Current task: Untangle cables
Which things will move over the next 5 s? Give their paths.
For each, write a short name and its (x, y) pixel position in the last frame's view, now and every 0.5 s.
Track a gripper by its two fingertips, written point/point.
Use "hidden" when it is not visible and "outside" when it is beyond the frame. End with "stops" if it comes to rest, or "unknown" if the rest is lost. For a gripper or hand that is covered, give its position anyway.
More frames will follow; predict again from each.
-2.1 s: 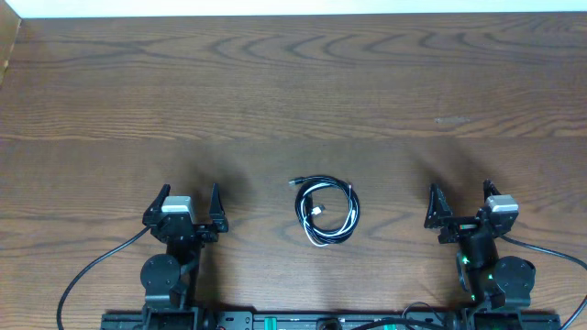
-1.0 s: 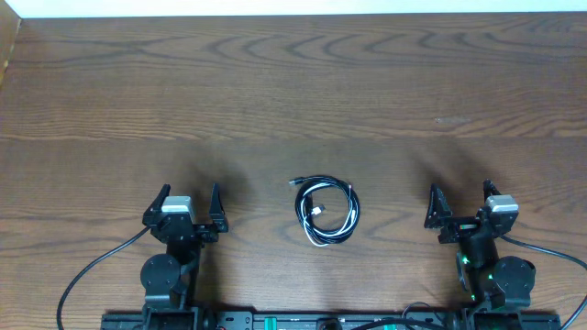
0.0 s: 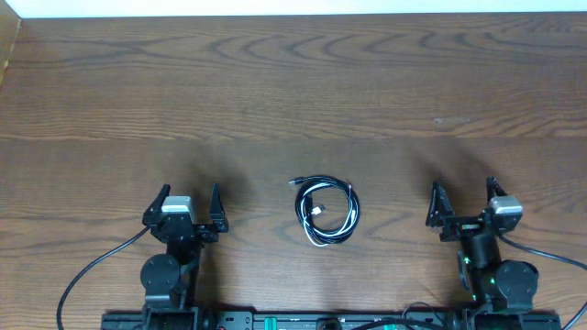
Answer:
robot's left gripper: (171, 186)/(216, 186) (181, 190)/(223, 189) (187, 156)/(229, 153) (201, 157)/(243, 155) (192, 139)/(238, 133) (199, 140)/(243, 135) (200, 144)/(244, 138) (201, 146)/(244, 140) stops
robot's right gripper: (436, 182)/(484, 178) (431, 183)/(477, 175) (433, 163)/(480, 155) (410, 96)/(450, 97) (354, 153)/(393, 149) (307, 217)/(333, 188) (306, 244)/(326, 215) (305, 239)/(323, 213) (300, 237)/(317, 215) (301, 237)/(313, 223) (305, 223)/(308, 220)

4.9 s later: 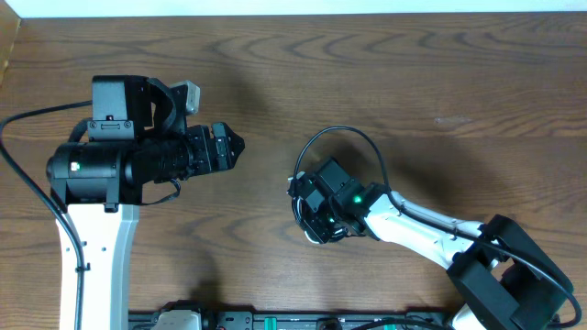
white cable: (326, 212) (316, 191) (303, 166) (312, 171) (324, 190) (327, 193) (322, 198) (313, 207) (318, 204) (331, 204) (337, 204)
black cable: (325, 207) (315, 186) (304, 156) (311, 155) (319, 183) (320, 189) (315, 193) (305, 202) (311, 198) (328, 196) (334, 196)
black cable: (325, 206) (315, 186) (304, 156) (312, 155) (320, 188) (321, 194) (316, 198) (305, 207) (312, 204) (327, 202) (333, 202)
robot's left gripper: (203, 149)/(242, 143) (203, 150)/(242, 144) (205, 158)/(243, 151) (206, 157)/(243, 151) (206, 155)/(243, 149) (206, 155)/(243, 149) (195, 155)/(231, 149) (203, 173)/(236, 168) (224, 177)/(255, 176) (233, 186)/(262, 184) (274, 185)/(298, 190)
robot's right gripper: (304, 226)/(308, 222) (312, 209)/(312, 209) (298, 148)/(298, 148) (319, 162)/(319, 162) (311, 207)/(339, 190) (310, 186)/(322, 177) (303, 203)/(319, 191) (299, 212)/(312, 201) (308, 188)/(333, 174) (336, 188)/(371, 176) (309, 193)/(344, 171)

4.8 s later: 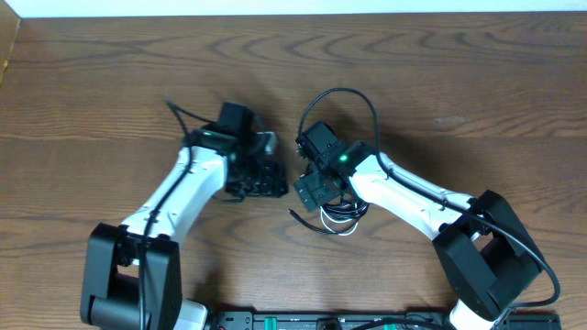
white cable: (337, 204) (337, 204) (337, 204) (335, 207) (335, 211) (317, 195) (300, 183) (295, 181) (307, 138) (328, 134) (345, 131)
black cable: (334, 196) (334, 196) (334, 196) (332, 200) (332, 205) (317, 189) (302, 177) (293, 182) (283, 154) (307, 153) (327, 153)
black cable: (333, 202) (333, 202) (333, 202) (330, 206) (330, 210) (317, 192) (305, 179) (306, 177) (314, 117) (347, 137) (374, 153)
robot's left gripper: (264, 189)/(288, 190) (267, 185)/(291, 187) (201, 190)/(222, 177) (195, 191)/(218, 181) (200, 192)/(223, 183) (207, 191)/(228, 182) (259, 169)/(275, 167) (268, 155)/(284, 154) (269, 156)/(284, 155) (270, 156)/(283, 154) (229, 130)/(251, 131)
robot's right gripper: (305, 196)/(339, 177) (326, 187)/(364, 168) (335, 192)/(375, 179) (323, 234)/(355, 209) (320, 233)/(344, 207) (326, 214)/(326, 214) (300, 161)/(300, 161) (297, 136)/(297, 136) (306, 22)/(307, 21) (324, 23)/outside (335, 94)/(383, 68)

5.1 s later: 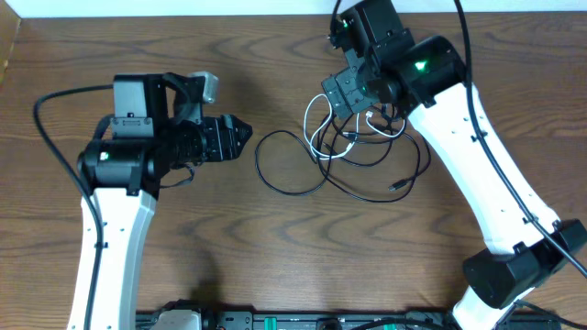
robot's left gripper: (221, 129)/(250, 130) (257, 123)/(289, 129) (280, 137)/(307, 144) (263, 125)/(293, 126) (267, 118)/(292, 134) (272, 129)/(286, 143) (273, 117)/(291, 136) (276, 156)/(289, 176) (280, 151)/(291, 168) (276, 165)/(288, 175) (274, 135)/(287, 150)
robot's right gripper: (337, 96)/(383, 72) (343, 102)/(390, 85) (350, 108)/(396, 91) (355, 104)/(403, 92) (358, 111)/(405, 98) (356, 108)/(404, 96) (355, 105)/(402, 92) (351, 106)/(398, 93) (347, 109)/(395, 95) (345, 105)/(392, 91) (344, 104)/(391, 90)

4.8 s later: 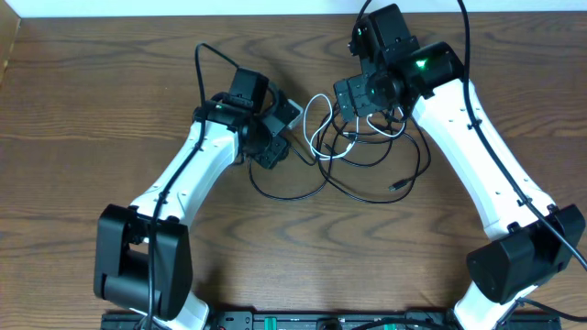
white cable: (345, 131) (345, 131) (345, 131) (345, 131) (345, 131) (345, 131) (345, 131) (347, 122) (352, 108) (356, 94) (391, 66)
black cable: (374, 153) (374, 153) (374, 153) (374, 153) (374, 153) (374, 153) (374, 153) (373, 150) (371, 145) (369, 140) (369, 136)
robot's left gripper: (273, 142)/(286, 154) (274, 128)/(288, 148) (268, 138)/(279, 153) (270, 147)/(270, 148) (278, 148)/(279, 149) (271, 153)/(272, 153) (271, 154)/(272, 154) (270, 160)/(271, 161) (269, 168)/(270, 168) stops
robot's right gripper: (344, 104)/(391, 90) (345, 108)/(392, 94) (343, 114)/(389, 100) (342, 108)/(385, 94) (328, 130)/(365, 112) (318, 144)/(351, 121) (315, 142)/(346, 120) (304, 120)/(335, 101) (306, 134)/(328, 123) (315, 90)/(315, 90) outside

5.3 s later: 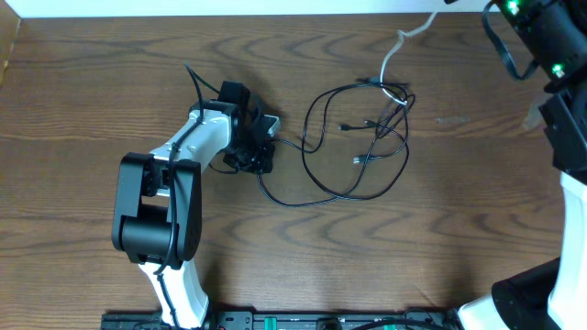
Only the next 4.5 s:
white cable: (424, 44) (459, 37) (484, 65) (481, 89) (516, 103) (569, 121) (577, 148) (578, 169) (561, 146) (544, 123)
black cable: (369, 134) (372, 137) (378, 143) (383, 149) stops
robot's right gripper: outside outside outside outside outside outside outside outside outside outside/(581, 72)

